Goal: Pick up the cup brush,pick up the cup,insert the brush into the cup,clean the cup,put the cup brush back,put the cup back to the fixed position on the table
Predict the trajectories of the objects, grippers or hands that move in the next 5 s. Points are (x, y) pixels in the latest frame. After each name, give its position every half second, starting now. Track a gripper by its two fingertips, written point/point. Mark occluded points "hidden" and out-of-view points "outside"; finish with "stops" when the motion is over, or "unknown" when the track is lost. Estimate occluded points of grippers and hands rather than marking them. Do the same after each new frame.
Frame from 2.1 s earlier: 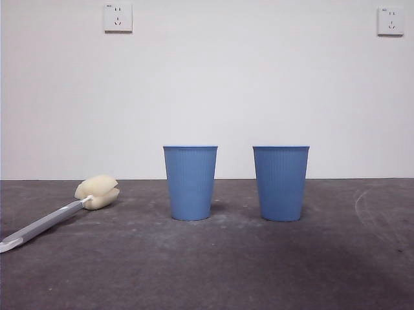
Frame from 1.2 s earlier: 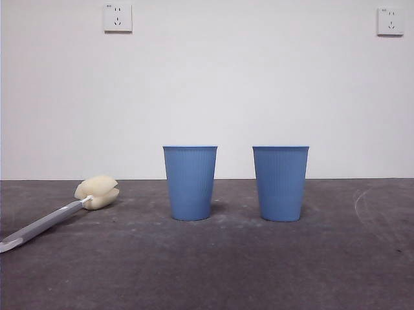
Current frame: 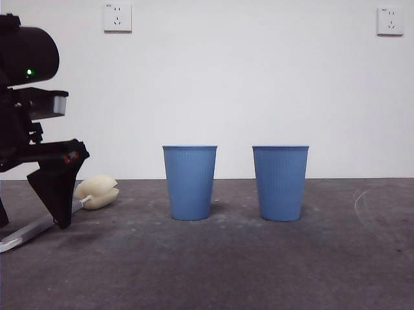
sponge cup brush with grey handle: (62, 212) (62, 212) (65, 203) (59, 147) (50, 64) (50, 57) (50, 56) (50, 56) (51, 57) (58, 78) (79, 111)
blue ribbed plastic cup: (281, 182) (281, 182) (281, 182) (281, 182) (281, 182) (281, 182) (281, 182) (281, 182) (278, 179) (289, 132) (335, 98)
left gripper: (5, 224)/(64, 227) (7, 231)/(52, 238) (17, 220)/(32, 224) (5, 188)/(17, 191) outside outside outside outside outside outside outside
right gripper: outside outside outside outside (335, 46)/(381, 84) (288, 142)/(339, 152) (270, 189)/(322, 192) (260, 200)/(297, 198) (259, 203)/(284, 198) (277, 161)/(305, 160) (352, 132)/(370, 130)

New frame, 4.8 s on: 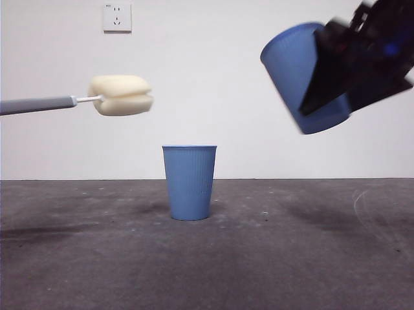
sponge cup brush with grey handle: (65, 101) (98, 122) (121, 153) (150, 157) (128, 154) (118, 145) (156, 159) (126, 159) (78, 131) hidden (97, 107)
blue ribbed plastic cup: (307, 77) (368, 123) (326, 146) (286, 182) (288, 165) (294, 154) (280, 151) (273, 150) (272, 161) (223, 84) (282, 0)
left gripper: outside outside (0, 170)/(12, 161) (43, 149)/(57, 140) (10, 152)/(23, 144) (0, 145)/(8, 137) (49, 169)/(60, 160) (13, 173)/(25, 164) outside outside (64, 127)/(78, 124)
right gripper: (303, 112)/(334, 114) (411, 155)/(413, 149) (376, 175)/(372, 164) (341, 212)/(335, 196) (342, 195)/(336, 181) (346, 184)/(340, 171) (330, 181)/(325, 168) (322, 182)/(318, 168) (323, 183)/(320, 169) (246, 117)/(268, 105) outside

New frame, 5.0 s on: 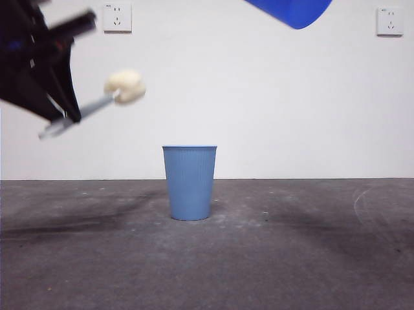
sponge cup brush with grey handle: (97, 104) (100, 185) (100, 202) (100, 206) stops
blue ribbed plastic cup: (281, 0) (290, 0) (292, 0) (283, 0) (276, 0) (308, 87) (274, 147) (277, 167) (278, 175) (277, 181) (274, 182)
left gripper: (63, 124)/(78, 121) (70, 204)/(87, 204) (71, 220)/(88, 220) (58, 211)/(100, 203) (37, 91)/(81, 72) (6, 27)/(45, 7) (2, 20)/(40, 0) (1, 22)/(38, 0) (1, 22)/(38, 0) (0, 24)/(36, 1) (0, 30)/(33, 6)
right gripper: outside outside outside outside (254, 15)/(304, 21) (288, 118)/(329, 119) (258, 173)/(289, 169) (266, 194)/(292, 188) (261, 202)/(289, 196) (258, 207)/(289, 202) (269, 190)/(309, 193)

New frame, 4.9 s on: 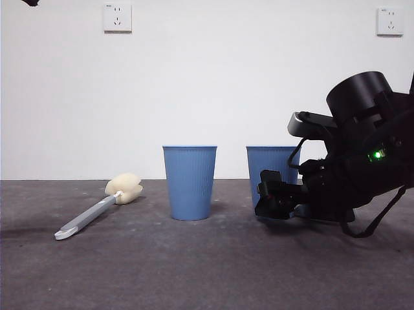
left gripper: (0, 29)/(34, 5) (0, 34)/(29, 10) (0, 39)/(23, 15) (0, 45)/(13, 21) (0, 47)/(16, 23) outside outside outside outside outside outside
right gripper: (256, 211)/(296, 209) (320, 106)/(359, 129) (371, 23)/(409, 65) outside outside outside outside outside outside outside outside

